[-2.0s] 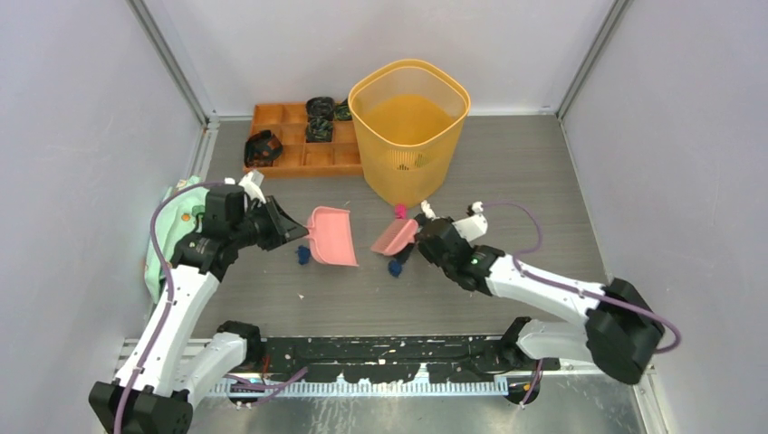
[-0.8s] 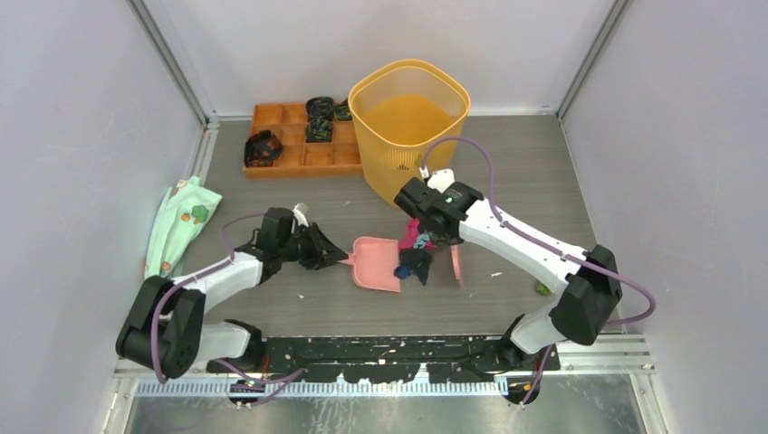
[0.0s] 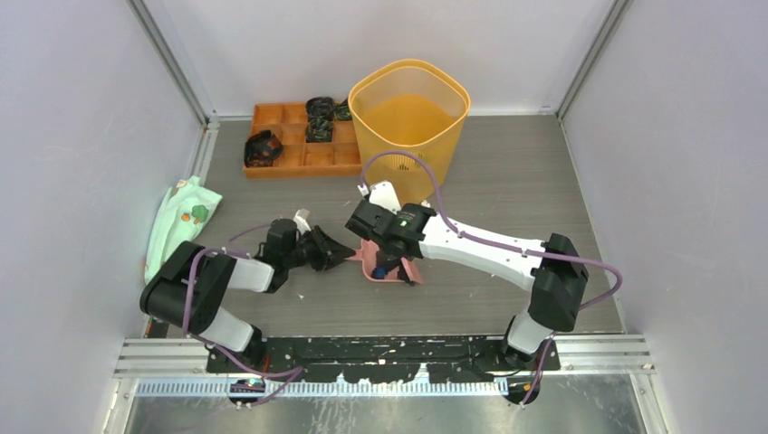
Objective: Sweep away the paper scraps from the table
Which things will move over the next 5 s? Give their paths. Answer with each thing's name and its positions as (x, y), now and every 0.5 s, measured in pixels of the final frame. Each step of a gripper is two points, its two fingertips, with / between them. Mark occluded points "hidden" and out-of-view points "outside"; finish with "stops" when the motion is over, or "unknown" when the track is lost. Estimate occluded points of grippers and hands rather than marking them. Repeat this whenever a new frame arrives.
pink dustpan: (383, 259) (385, 254) (386, 246) (387, 245) (392, 252) (399, 248) (401, 229) (403, 178) (407, 118) (402, 77) (399, 78)
pink hand brush: (409, 264) (426, 241) (424, 236) (412, 248) (406, 245) hidden (499, 241) (495, 246) (490, 253) (483, 237) (472, 215)
dark blue paper scrap: (379, 272) (377, 268) (379, 261) (379, 257) (382, 264) (387, 261) (389, 243) (390, 193) (392, 134) hidden hidden
large black paper scrap: (395, 265) (394, 260) (395, 252) (393, 251) (389, 255) (394, 250) (396, 228) (397, 178) (397, 119) hidden hidden
magenta paper scrap: hidden hidden (409, 231) hidden (397, 247) (408, 239) (412, 216) (414, 165) (416, 106) (410, 94) (407, 133)
light blue paper scrap: hidden hidden hidden hidden (385, 241) (406, 231) (415, 207) (422, 156) (432, 97) hidden hidden
robot's left gripper: (351, 255)/(352, 252) (351, 255)/(352, 252) (353, 248)/(354, 245) (354, 247)/(354, 244) (358, 255)/(358, 252) (363, 255)/(364, 252) (365, 238)/(365, 235) (361, 203)/(360, 200) (362, 131)/(361, 127) (375, 70)/(377, 67) (358, 105)/(362, 103)
robot's right gripper: (397, 245)/(401, 243) (417, 223)/(421, 222) (420, 211)/(424, 209) (397, 230)/(400, 228) (399, 229)/(403, 227) (431, 215)/(435, 214) (495, 215)/(500, 215) (494, 224)/(499, 225) (492, 228)/(497, 229) stops

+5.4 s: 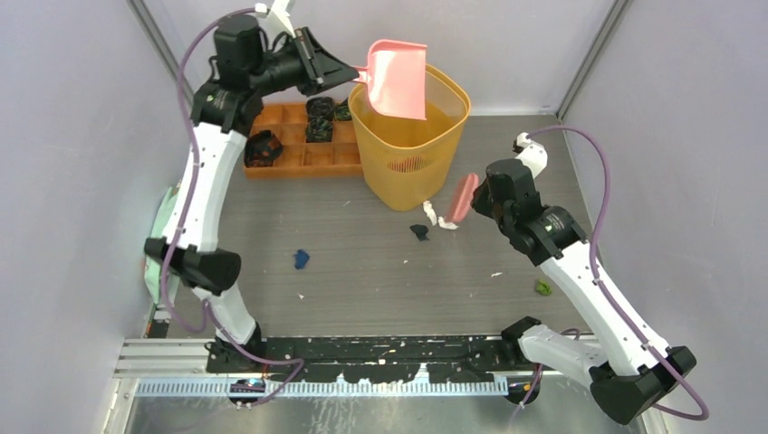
pink dustpan: (396, 79) (361, 155) (349, 221) (360, 230) (383, 238) (406, 246) (415, 245) (425, 246) (431, 224) (422, 168) (414, 112)
pink hand brush: (463, 198) (440, 215) (445, 233) (455, 245) (462, 244) (470, 244) (440, 242) (424, 237) hidden hidden (523, 252)
small black paper scrap: (419, 231) (417, 232) (422, 249) (432, 267) (434, 263) (436, 258) (426, 258) (423, 260) (428, 240) (417, 186) (406, 133)
white paper scrap: (428, 211) (428, 212) (431, 226) (435, 241) (438, 242) (440, 243) (427, 243) (419, 243) (420, 222) (406, 167) (392, 113)
white paper scrap: (446, 223) (446, 223) hidden hidden hidden (463, 239) (435, 242) (428, 243) (430, 222) (416, 167) (402, 113)
robot's left gripper: (355, 74)/(357, 72) (319, 167)/(322, 165) (317, 219)/(320, 218) (336, 247)/(339, 246) (358, 266)/(360, 264) (375, 253)/(377, 251) (381, 248)/(383, 245) (394, 250)/(395, 248) (407, 234)/(407, 232) (412, 201)/(412, 198) (382, 139)/(382, 135)
robot's right gripper: (478, 192)/(482, 193) (455, 212)/(457, 215) (473, 239)/(475, 242) (476, 208)/(480, 210) (494, 221)/(499, 221) (474, 221)/(478, 220) (426, 229)/(430, 227) (447, 211)/(451, 210) (513, 213)/(518, 213) (525, 223)/(530, 224) (529, 230)/(534, 230)

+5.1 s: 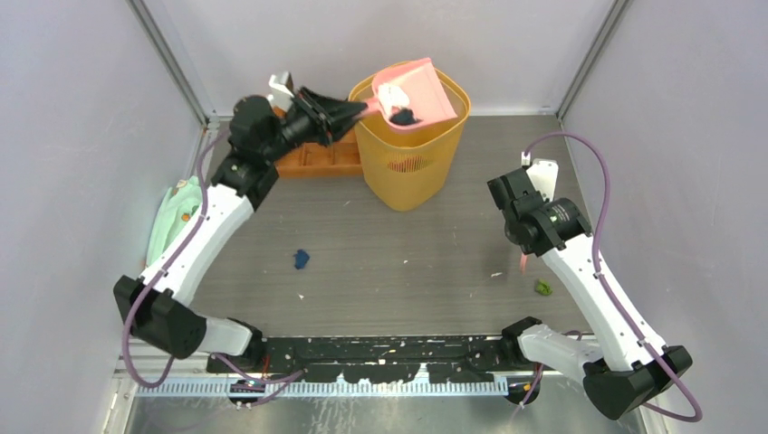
pink dustpan: (412, 96) (397, 80) (391, 81) (385, 83) (370, 113) (361, 132) (361, 153) (366, 182) (361, 190) (350, 195) (336, 181)
pink hand brush: (523, 252) (532, 252) (541, 253) (551, 254) (532, 262) (511, 258) (518, 264) (539, 279) (520, 290) (483, 281) (443, 274)
robot's left gripper: (366, 109)/(366, 105) (364, 86)/(366, 83) (357, 99)/(360, 98) (343, 78)/(346, 77) (322, 111)/(324, 111) (317, 128)/(320, 128) (323, 162)/(326, 161) (327, 174)/(329, 173) (322, 181)/(324, 180) (306, 194)/(309, 194) (302, 193)/(304, 192)
robot's right gripper: (529, 229)/(534, 230) (534, 226)/(539, 227) (547, 225)/(552, 226) (555, 226)/(560, 226) (532, 238)/(536, 238) (503, 244)/(507, 244) (526, 224)/(531, 224) (547, 240)/(551, 242) (523, 276)/(527, 277) (467, 262)/(471, 261) (439, 249)/(444, 249)

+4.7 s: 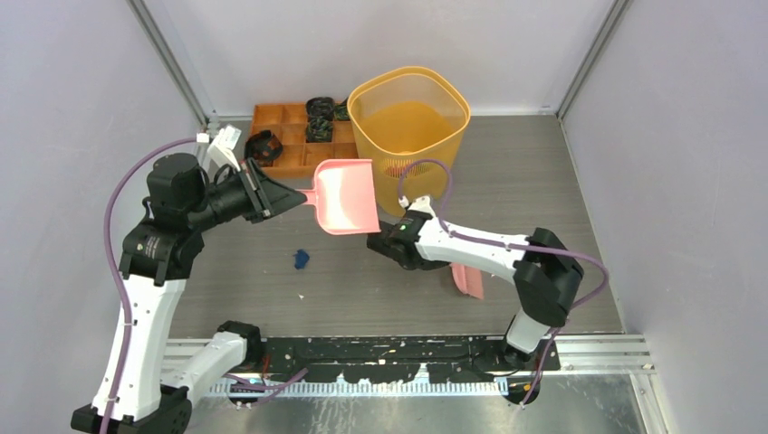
pink dustpan: (344, 197) (324, 167) (297, 134) (297, 161) (298, 190) (322, 224) (353, 253) (373, 265) (388, 259) (402, 252) (414, 186)
pink hand brush: (466, 277) (417, 271) (365, 266) (374, 261) (384, 256) (407, 250) (437, 258) (468, 277) hidden hidden hidden
dark blue paper scrap: (301, 258) (301, 258) (301, 258) hidden hidden hidden (406, 259) (404, 258) (397, 251) (389, 245) (394, 155)
magenta paper scrap: (406, 169) (406, 169) (406, 169) (412, 170) (418, 171) (421, 171) (421, 171) (421, 171) (421, 171) (421, 171) hidden
green paper scrap: hidden hidden hidden hidden (416, 260) (416, 260) hidden (416, 258) (410, 253) (404, 247) (415, 152)
robot's left gripper: (302, 196)/(305, 195) (295, 193)/(298, 191) (255, 149)/(259, 148) (204, 163)/(209, 161) (244, 191)/(248, 189) (296, 235)/(299, 233) (333, 259)/(336, 258) (341, 262)/(344, 261) (354, 263)/(356, 261) (370, 258)/(371, 256) (379, 189)/(379, 186)
robot's right gripper: (448, 256)/(452, 255) (418, 239)/(423, 238) (379, 254)/(383, 255) (303, 233)/(307, 234) (352, 241)/(356, 242) (419, 240)/(423, 241) (457, 232)/(462, 232) (438, 250)/(442, 249) (398, 235)/(402, 234) (483, 232)/(488, 232) (507, 238)/(512, 239)

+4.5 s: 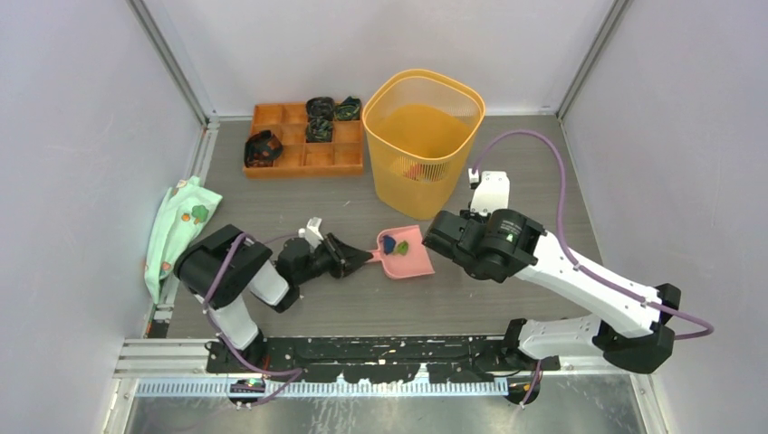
pink dustpan: (403, 252) (415, 180) (420, 144) (416, 107) (405, 96) (391, 106) (375, 138) (351, 257) (348, 263) (363, 263) (374, 258)
pink hand brush: hidden hidden hidden hidden (491, 273) (483, 277) (480, 268) (467, 258) (430, 257) (389, 261) hidden
dark blue paper scrap: (389, 245) (395, 147) (395, 148) (403, 118) (422, 113) hidden hidden hidden hidden hidden hidden
green paper scrap: (403, 247) (416, 144) (400, 198) (398, 245) (397, 255) (397, 255) (397, 255) (397, 255) (395, 256) (379, 256) (381, 250)
robot's left gripper: (371, 256)/(372, 254) (377, 186)/(377, 183) (380, 160)/(380, 156) (369, 116)/(370, 112) (367, 103)/(370, 101) (370, 76)/(373, 74) (316, 143)/(318, 143) (319, 256)/(322, 254) (320, 254)/(322, 252) (332, 262)/(334, 260) (342, 260)/(343, 258)
robot's right gripper: (484, 233)/(489, 233) (507, 238)/(512, 239) (510, 247)/(515, 247) (506, 249)/(511, 250) (496, 253)/(501, 254) (487, 256)/(491, 257) (484, 247)/(489, 247) (470, 237)/(475, 237) (429, 236)/(433, 236) (381, 234)/(386, 233) (468, 224)/(473, 224)

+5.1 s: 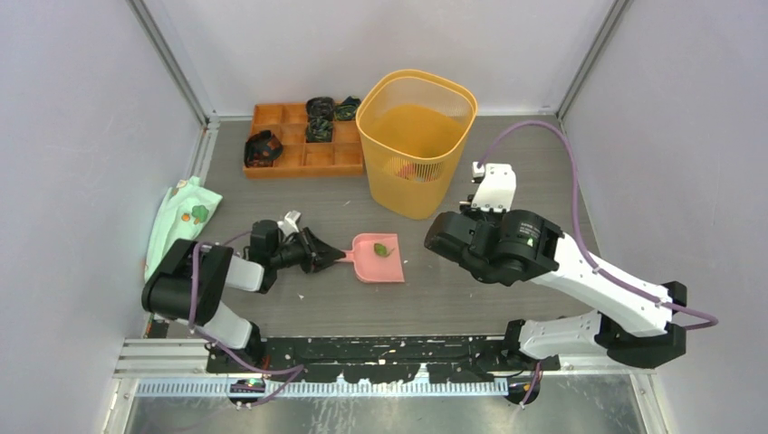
pink dustpan: (376, 258) (376, 228) (376, 214) (382, 163) (389, 98) (392, 81) (390, 99) (371, 113) (333, 126) (361, 242) (391, 252)
pink hand brush: hidden hidden hidden hidden hidden hidden hidden hidden hidden (479, 254) (450, 252)
green paper scrap: (382, 249) (375, 217) (369, 204) (368, 158) (367, 98) (371, 72) hidden hidden hidden hidden hidden
robot's left gripper: (343, 256)/(344, 254) (344, 228)/(344, 226) (337, 220)/(338, 218) (331, 194)/(331, 191) (337, 110)/(336, 106) (357, 89)/(358, 86) (363, 102)/(366, 100) (352, 78)/(355, 77) (293, 142)/(296, 141) (331, 233)/(333, 231) (364, 243)/(366, 240)
robot's right gripper: (474, 223)/(479, 224) (478, 231)/(484, 231) (485, 231)/(490, 232) (493, 231)/(499, 232) (505, 239)/(510, 240) (497, 240)/(502, 241) (490, 245)/(495, 245) (486, 246)/(491, 246) (489, 230)/(494, 230) (474, 230)/(479, 230) (431, 228)/(435, 227)

